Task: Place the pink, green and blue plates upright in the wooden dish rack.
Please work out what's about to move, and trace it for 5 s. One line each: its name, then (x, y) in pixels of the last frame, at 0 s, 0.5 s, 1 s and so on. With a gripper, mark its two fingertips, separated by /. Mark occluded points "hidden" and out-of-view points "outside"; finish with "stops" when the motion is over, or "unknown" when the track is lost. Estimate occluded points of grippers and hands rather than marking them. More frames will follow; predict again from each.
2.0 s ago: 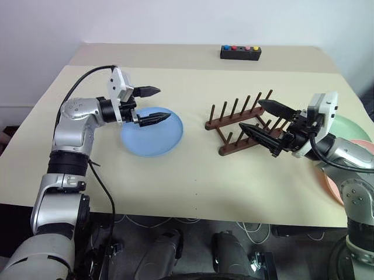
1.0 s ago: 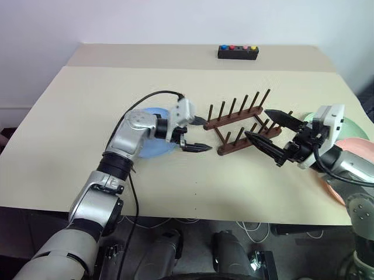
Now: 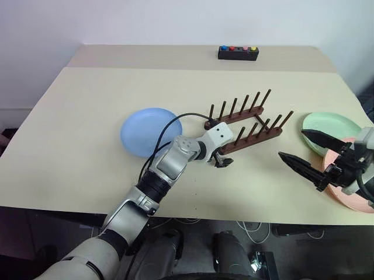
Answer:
brown wooden dish rack: (247, 125) (244, 122) (245, 128) (247, 136) (248, 137) (247, 135) (246, 127) (244, 118) (243, 111) stops
left gripper: (226, 139)/(234, 160) (224, 145)/(228, 152) (221, 141)/(226, 155) (218, 138)/(223, 159) (214, 149)/(217, 162) (216, 167)/(217, 169) (216, 153)/(218, 155) (217, 139)/(218, 141) (216, 129)/(218, 133) (213, 126)/(214, 141) (210, 124)/(210, 148)
right gripper: (300, 131)/(278, 153) (302, 127)/(279, 149) (302, 120)/(278, 143) (299, 122)/(277, 144) (284, 141)/(271, 155) (267, 162)/(266, 164) (263, 151)/(262, 153) (260, 140)/(258, 142) (263, 135)/(260, 138) (295, 150)/(281, 156) (326, 164)/(303, 174)

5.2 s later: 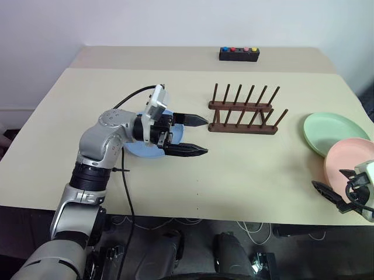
pink plate: (360, 174) (356, 167) (349, 113) (324, 50) (292, 68) (285, 80) (284, 92) (283, 92) (282, 92) (279, 91) (275, 89)
green plate: (336, 138) (334, 135) (333, 134) (334, 136) (334, 136) (334, 136) (335, 136) (334, 136) (333, 135) (342, 112) (365, 57)
left gripper: (209, 123)/(209, 151) (206, 124)/(206, 153) (201, 112)/(203, 139) (193, 95)/(199, 119) (187, 97)/(193, 121) (187, 100)/(193, 124) (189, 102)/(195, 127) (192, 108)/(197, 135) (193, 110)/(198, 137) (195, 108)/(200, 135) (196, 103)/(203, 127)
right gripper: (339, 170)/(311, 181) (333, 173)/(321, 177) (338, 121)/(334, 123) (334, 49)/(332, 49) (307, 61)/(304, 62) (299, 72)/(296, 72) (301, 85)/(293, 89) (316, 125)/(295, 145) (313, 133)/(300, 145) (322, 112)/(315, 118) (351, 47)/(347, 49)

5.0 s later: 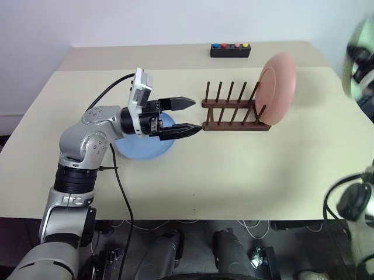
green plate: (365, 57) (318, 15) (266, 39) (261, 55) (259, 61) (255, 73) (248, 87) (245, 88) stops
left gripper: (196, 103)/(203, 127) (190, 101)/(197, 126) (187, 101)/(195, 125) (187, 101)/(195, 124) (187, 100)/(195, 124) (187, 99)/(195, 123) (187, 98)/(195, 123) (187, 98)/(196, 123) (183, 96)/(192, 121) (150, 93)/(165, 109) (139, 107)/(151, 117)
right gripper: (351, 47)/(347, 49) (341, 4)/(337, 5) (286, 20)/(283, 22) (275, 42)/(272, 43) (273, 47)/(270, 49) (267, 59)/(264, 61) (259, 71)/(253, 72) (259, 67)/(251, 67) (263, 62)/(257, 66) (251, 81)/(248, 99) (248, 82)/(244, 99)

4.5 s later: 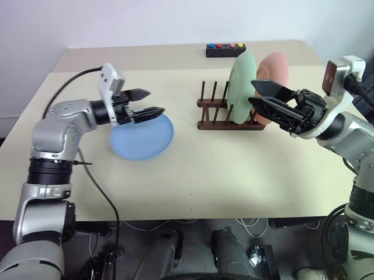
blue plate: (142, 135) (142, 134) (142, 134) (143, 133) (162, 94) (181, 55) (200, 28) (213, 40) (213, 38) (216, 39) (231, 26)
left gripper: (150, 93)/(165, 109) (139, 107)/(151, 117) (128, 121)/(138, 126) (119, 138)/(123, 137) (132, 105)/(136, 104) (146, 72)/(148, 71) (159, 49)/(161, 47) (171, 60)/(173, 58) (171, 58)/(173, 57) (170, 55)/(175, 54) (165, 47)/(171, 45)
right gripper: (251, 81)/(248, 99) (248, 82)/(244, 99) (246, 82)/(240, 100) (244, 83)/(237, 101) (226, 83)/(221, 108) (208, 84)/(206, 115) (196, 83)/(196, 116) (206, 78)/(207, 100) (205, 85)/(208, 94) (205, 89)/(207, 93) (211, 77)/(213, 81)

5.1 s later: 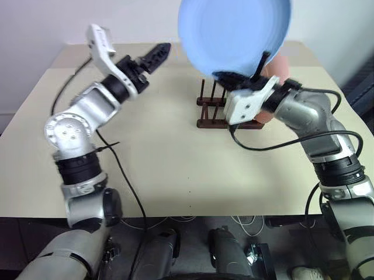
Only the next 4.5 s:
blue plate: (234, 23) (270, 4) (240, 14) (228, 44) (217, 56) (216, 66) (211, 87) stops
left gripper: (164, 45)/(171, 43) (148, 57)/(167, 62) (140, 69)/(160, 85) (138, 72)/(158, 93) (137, 72)/(157, 94) (136, 71)/(156, 93) (137, 71)/(158, 93) (140, 70)/(160, 92) (142, 74)/(162, 96) (145, 81)/(164, 104)
right gripper: (212, 73)/(214, 78) outside (266, 0)/(264, 1) (241, 17)/(237, 18) (226, 28)/(223, 29) (223, 41)/(220, 42) (217, 53)/(213, 54) (215, 40)/(209, 39) (236, 54)/(222, 69) (241, 84)/(229, 110)

